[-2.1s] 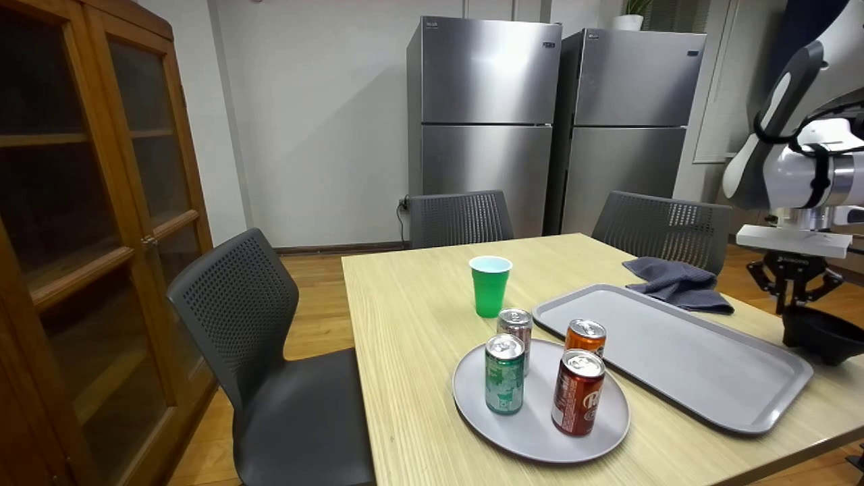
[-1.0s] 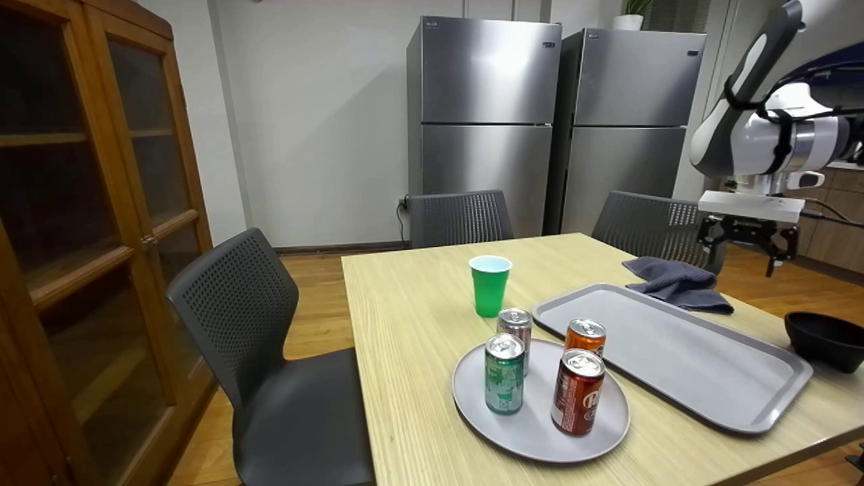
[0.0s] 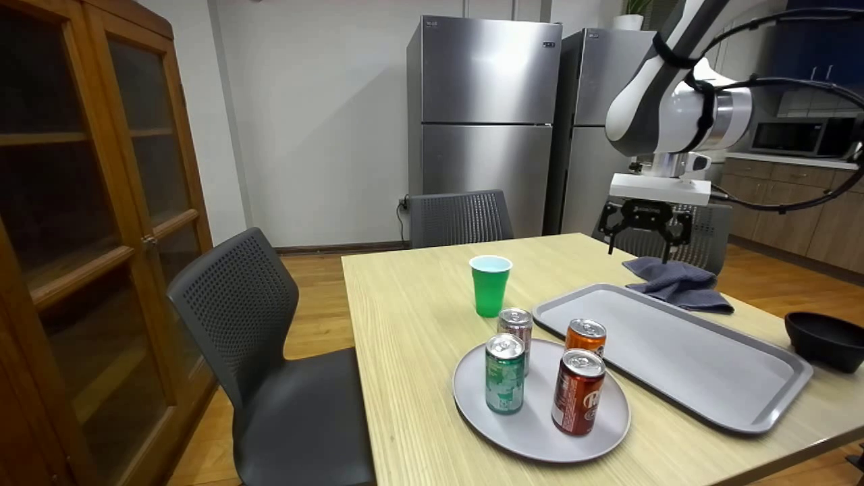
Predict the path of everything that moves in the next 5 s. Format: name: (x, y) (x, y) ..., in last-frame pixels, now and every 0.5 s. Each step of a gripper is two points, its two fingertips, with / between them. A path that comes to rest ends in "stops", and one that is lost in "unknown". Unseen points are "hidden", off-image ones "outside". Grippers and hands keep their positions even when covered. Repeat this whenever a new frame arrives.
silver soda can: (513, 344) (513, 344) (513, 344) (513, 344) (513, 344) (513, 344) (513, 344) (513, 344) (512, 343) (510, 329) (523, 300)
gripper: (663, 262)/(614, 255) (610, 262)/(561, 257) (558, 270)/(509, 267) (523, 280)/(473, 281) (531, 290)/(482, 297) (541, 295)/(495, 305) (542, 313)/(496, 324) (537, 317)/(492, 330) (528, 321)/(493, 331) (523, 312)/(494, 320) (531, 279)/(502, 285)

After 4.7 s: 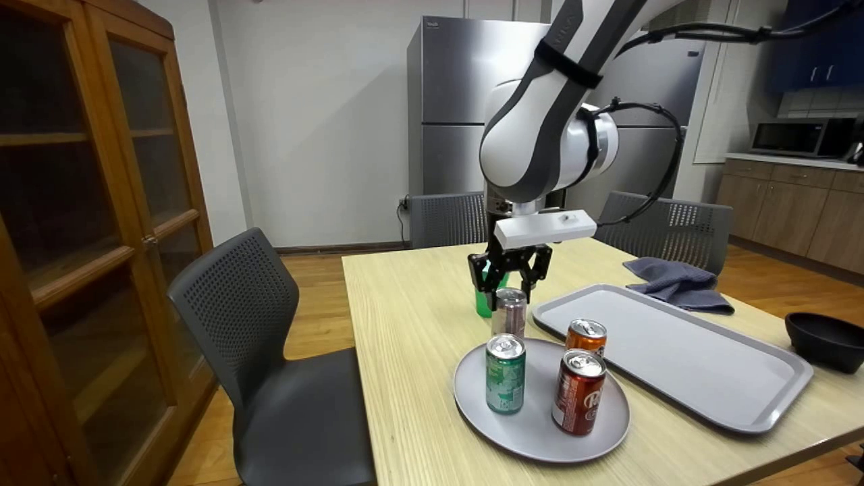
silver soda can: (509, 321) (530, 290) (581, 278) (612, 275) (628, 282) (626, 286) stops
gripper: (522, 302)/(493, 309) (543, 272)/(515, 277) (594, 261)/(567, 266) (629, 260)/(602, 264) (645, 269)/(617, 272) (642, 274)/(615, 276) (644, 259)/(604, 261) (627, 244)/(588, 247) (602, 243)/(561, 246) (596, 267)/(552, 270) (602, 299)/(554, 304)

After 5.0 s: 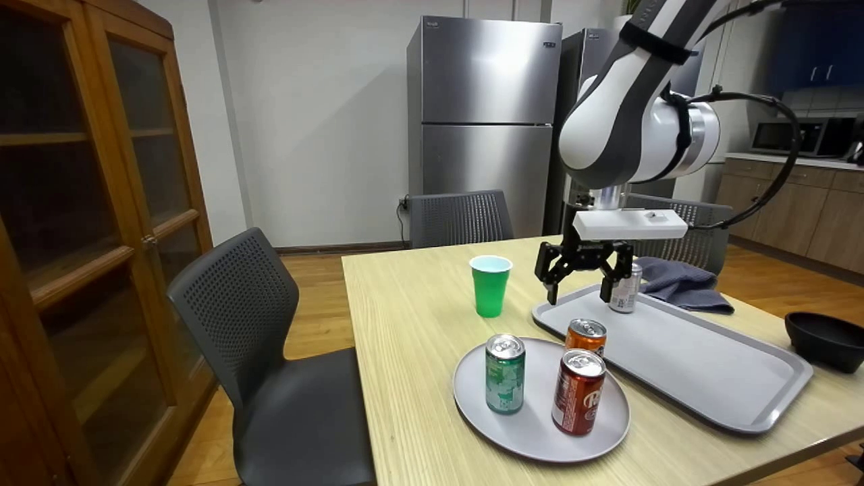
orange soda can: (582, 356) (582, 356) (582, 356) (582, 356) (583, 356) (582, 328) (584, 298) (589, 287) (585, 292) stops
gripper: (602, 299)/(554, 304) (606, 317)/(557, 323) (609, 323)/(560, 329) (611, 328)/(563, 335) (605, 337)/(573, 343) (598, 313)/(567, 317) (606, 281)/(577, 284) (610, 272)/(584, 275) (603, 279)/(578, 283) (602, 271)/(568, 276) (590, 255)/(555, 261)

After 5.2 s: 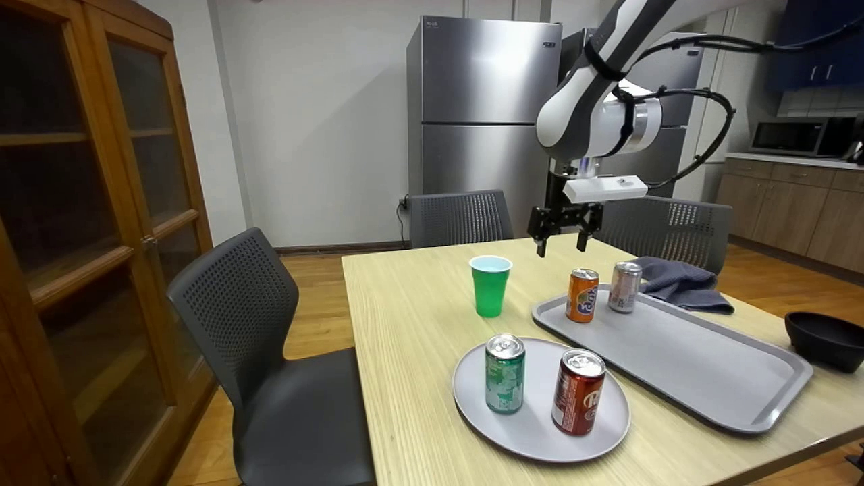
green soda can: (505, 374) (505, 374) (505, 374) (505, 374) (505, 374) (505, 374) (505, 374) (506, 372) (507, 365) (514, 325) (558, 300)
gripper: (579, 251)/(543, 257) (539, 246)/(502, 255) (487, 262)/(449, 275) (470, 285)/(431, 304) (491, 307)/(453, 329) (510, 325)/(471, 349) (521, 341)/(481, 365) (521, 351)/(488, 371) (519, 348)/(492, 364) (527, 310)/(500, 322) (570, 286)/(544, 294)

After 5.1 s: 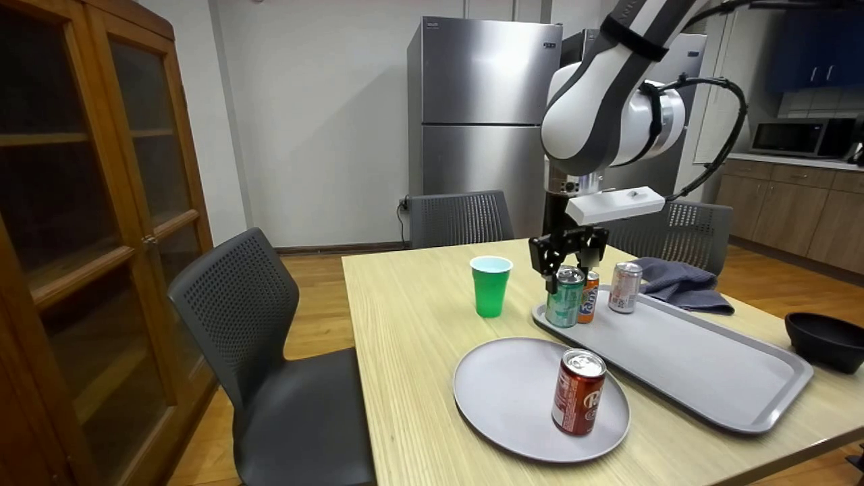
green soda can: (564, 297) (612, 291) (655, 293) (690, 304) (701, 312) (706, 319) (711, 326) stops
gripper: (578, 285)/(552, 293) (628, 279)/(601, 286) (672, 281)/(643, 286) (712, 294)/(678, 295) (731, 308)/(695, 307) (738, 313)/(696, 310) (738, 292)/(684, 290) (697, 261)/(648, 261) (633, 253)/(588, 257) (575, 266)/(531, 273) (564, 291)/(518, 302)

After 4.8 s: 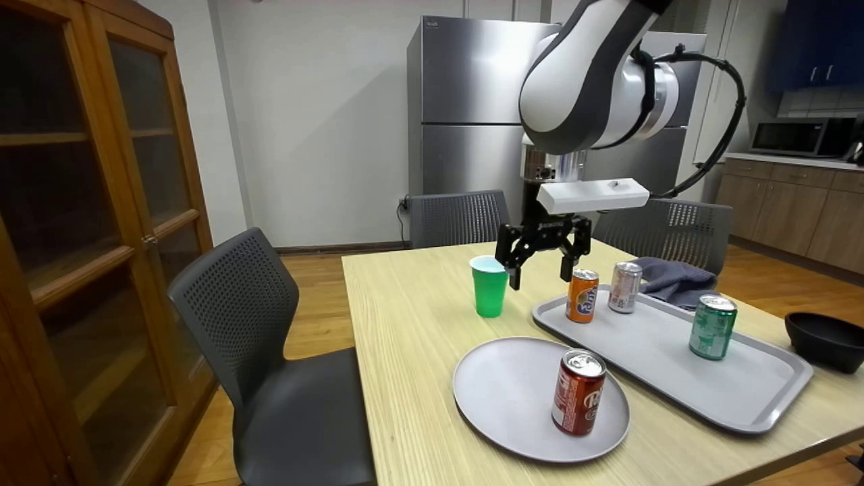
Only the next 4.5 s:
dark red soda can: (578, 393) (578, 393) (578, 393) (578, 393) (578, 393) (578, 393) (577, 391) (578, 369) (599, 325) (637, 311)
gripper: (562, 279)/(517, 289) (573, 310)/(526, 323) (585, 330)/(536, 344) (591, 345)/(537, 358) (601, 356)/(543, 367) (604, 364)/(546, 375) (599, 372)/(559, 379) (595, 350)/(556, 356) (618, 309)/(583, 312) (663, 295)/(630, 298)

